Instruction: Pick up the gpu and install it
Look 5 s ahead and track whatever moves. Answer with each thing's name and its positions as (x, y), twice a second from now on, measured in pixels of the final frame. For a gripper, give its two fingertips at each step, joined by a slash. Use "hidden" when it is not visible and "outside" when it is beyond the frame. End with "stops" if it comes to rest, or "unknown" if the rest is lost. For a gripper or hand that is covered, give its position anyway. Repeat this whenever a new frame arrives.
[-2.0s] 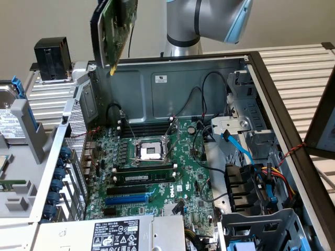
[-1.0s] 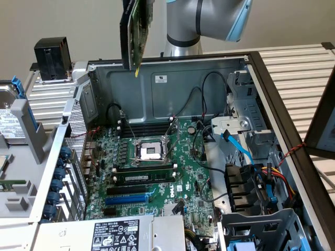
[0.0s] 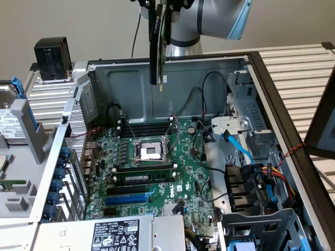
graphics card with black cooler: (160, 45) (170, 48) (175, 52) (176, 57) (177, 62) (177, 69) (177, 73) (176, 76) (175, 78) (173, 81) (172, 81)
black two-finger gripper: (151, 42)/(168, 44) (161, 45)/(178, 47) (166, 49)/(183, 51) (168, 54)/(184, 56) (169, 60)/(184, 62) (169, 66)/(184, 69) (169, 71)/(184, 73) (169, 75)/(184, 76) (167, 78)/(182, 78) (166, 81)/(181, 80) (165, 83)/(180, 81)

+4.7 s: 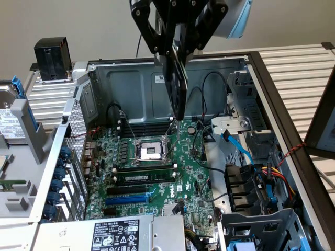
graphics card with black cooler: (173, 81) (171, 81) (169, 81) (169, 81) (167, 80) (165, 79) (162, 78) (160, 78) (158, 78) stops
black two-finger gripper: (166, 82)/(181, 81) (165, 84)/(179, 81) (164, 85)/(178, 82) (163, 86)/(176, 82) (162, 87)/(175, 82) (161, 88)/(173, 82) (161, 88)/(172, 82) (160, 89)/(170, 83) (159, 90)/(168, 83) stops

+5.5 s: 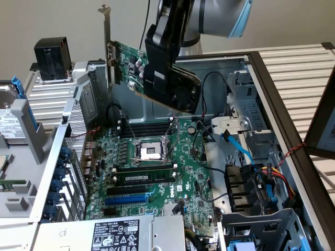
graphics card with black cooler: (154, 78) (155, 77) (158, 78) (162, 79) (161, 84) (160, 88) (157, 91) (154, 92) (152, 95) (148, 96) (145, 95)
black two-finger gripper: (160, 93)/(166, 85) (161, 91)/(167, 83) (164, 92)/(169, 84) (168, 94)/(172, 85) (169, 98)/(172, 89) (169, 101)/(172, 93) (166, 102)/(168, 94) (163, 104)/(165, 96) (163, 106)/(164, 98) (159, 106)/(161, 98) (156, 105)/(157, 97)

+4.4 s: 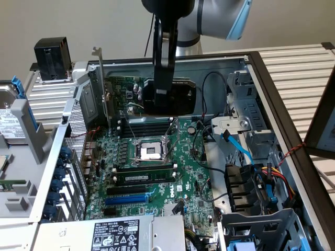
graphics card with black cooler: (149, 96) (146, 95) (141, 95) (134, 96) (128, 99) (123, 103) (124, 107) (125, 110) (126, 112) (126, 114) (126, 116)
black two-finger gripper: (160, 106)/(162, 98) (157, 106)/(158, 97) (152, 105)/(153, 97) (144, 105)/(145, 97) (137, 108)/(138, 100) (132, 112)/(134, 104) (133, 116)/(135, 108) (134, 119)/(136, 111) (135, 121)/(136, 113) (135, 123)/(136, 115) (134, 125)/(136, 117)

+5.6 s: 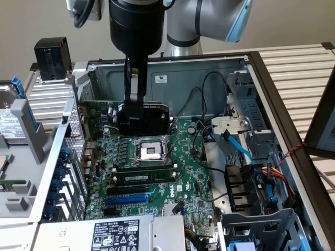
graphics card with black cooler: (125, 118) (126, 123) (127, 125) (127, 130) (126, 134) (125, 138) (125, 142) (126, 147) (126, 152) (126, 157) (126, 162)
black two-finger gripper: (134, 128)/(136, 120) (135, 133)/(136, 124) (136, 135)/(137, 127) (136, 140)/(137, 131) (135, 144)/(136, 135) (134, 148)/(135, 140) (134, 152)/(135, 144) (134, 157)/(135, 149) (135, 161)/(136, 154) (135, 166)/(136, 158) (135, 170)/(136, 163)

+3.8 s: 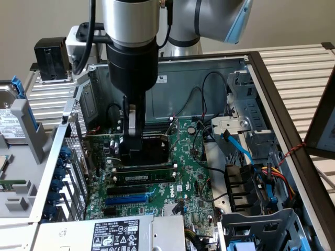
graphics card with black cooler: (126, 150) (126, 155) (126, 160) (126, 165) (126, 169) (124, 170) (123, 171) (122, 172) (122, 173) (121, 175) (120, 176)
black two-finger gripper: (135, 159)/(136, 152) (135, 164)/(136, 156) (135, 169)/(136, 161) (135, 173)/(136, 166) (135, 178)/(136, 170) (134, 179)/(135, 171) (132, 180)/(133, 172) (131, 181)/(132, 173) (130, 182)/(131, 174) (129, 183)/(130, 176) (128, 184)/(129, 176)

